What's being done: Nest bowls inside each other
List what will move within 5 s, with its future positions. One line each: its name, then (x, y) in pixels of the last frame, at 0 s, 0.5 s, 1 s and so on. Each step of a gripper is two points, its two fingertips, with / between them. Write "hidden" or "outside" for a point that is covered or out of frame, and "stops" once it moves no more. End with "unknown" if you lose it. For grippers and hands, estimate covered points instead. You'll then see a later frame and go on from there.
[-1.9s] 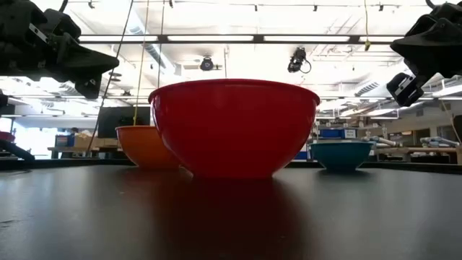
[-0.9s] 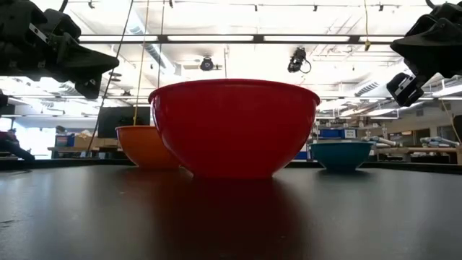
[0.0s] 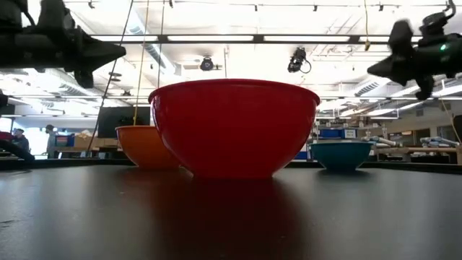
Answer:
orange bowl: (154, 147) (154, 147) (154, 147) (154, 147) (154, 147) (152, 147) (149, 146) (143, 143) (139, 131) (170, 99) (237, 85)
left gripper: (126, 53)/(125, 49) (130, 59)/(129, 56) (134, 65)/(133, 62) stops
right gripper: (367, 72)/(368, 69) (312, 81)/(314, 78) (257, 90)/(260, 87) (212, 109)/(215, 107) (196, 128)/(201, 127) (191, 130)/(196, 130) (184, 132)/(189, 134) (178, 135)/(182, 137) (177, 131)/(181, 133) (206, 90)/(210, 91) (260, 59)/(263, 60)

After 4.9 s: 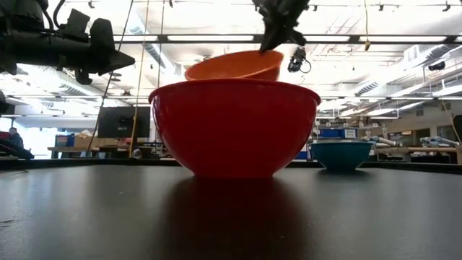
orange bowl: (235, 78) (245, 113) hidden hidden hidden hidden hidden hidden hidden hidden hidden
left gripper: (135, 62)/(134, 59) (136, 64)/(135, 61) (137, 60)/(136, 57) (142, 59)/(141, 56) (152, 48)/(148, 39) (143, 16)/(136, 11) outside outside outside outside outside
right gripper: (260, 53)/(263, 53) (260, 86)/(263, 87) (258, 83)/(267, 87) (254, 77)/(263, 82) (237, 49)/(244, 54) (226, 16)/(231, 21) outside outside outside outside outside

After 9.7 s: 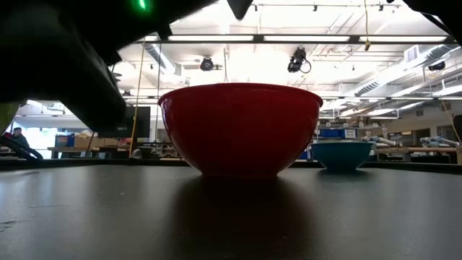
green bowl: (0, 118) (3, 109) (6, 101) (183, 26) (256, 80) hidden hidden hidden hidden hidden hidden
teal bowl: (341, 156) (341, 156) (341, 156) (341, 156) (341, 156) (341, 156) (341, 156) (341, 156) (345, 153) (331, 118) (305, 71)
left gripper: outside outside outside outside (128, 40)/(132, 35) (145, 53)/(150, 49) (156, 72)/(161, 69) (156, 92)/(161, 89) (161, 95)/(167, 91) (164, 93)/(169, 89) (168, 90)/(173, 87)
right gripper: outside outside (0, 81)/(0, 88) (199, 4)/(200, 9) (274, 77)/(276, 82) (292, 60)/(296, 65) (312, 62)/(318, 65) (326, 121)/(331, 121) (333, 149)/(336, 152) (321, 115)/(323, 119) (311, 57)/(313, 61)

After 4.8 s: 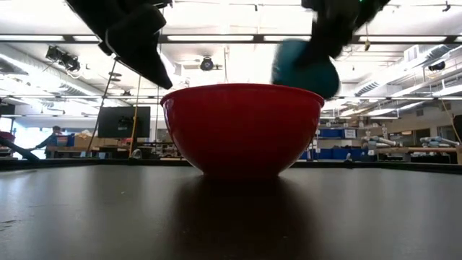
small crimson bowl: hidden hidden hidden hidden hidden (437, 32) (354, 64) (242, 105) hidden hidden hidden
left gripper: (167, 90)/(173, 87) (170, 90)/(175, 87) (172, 91)/(177, 88) (181, 84)/(185, 81) (201, 69)/(210, 67) (204, 57)/(215, 55) (191, 53)/(200, 52) (178, 60)/(185, 59) (182, 66)/(187, 63) (169, 56)/(173, 50) (155, 60)/(156, 52)
right gripper: (294, 64)/(296, 68) (337, 45)/(339, 51) (379, 26)/(382, 33) (414, 10)/(417, 19) outside outside outside (259, 92)/(263, 96) (259, 67)/(265, 75) (294, 33)/(293, 44) (324, 33)/(320, 45)

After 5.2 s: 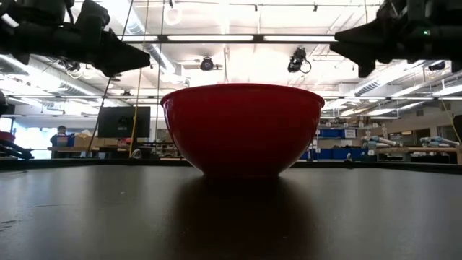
left gripper: (150, 65)/(149, 56) (134, 48)/(132, 37) (123, 48)/(121, 36) (131, 58)/(129, 47) (136, 68)/(133, 55) (130, 58)/(124, 46) (128, 50)/(125, 40) (129, 51)/(127, 45) (129, 52)/(128, 48) stops
right gripper: (334, 35)/(330, 47) (350, 33)/(344, 45) (362, 48)/(357, 60) (362, 56)/(356, 68) (358, 57)/(353, 68) (359, 61)/(354, 72) (359, 55)/(354, 66) (359, 59)/(356, 65) (359, 63)/(357, 66) stops

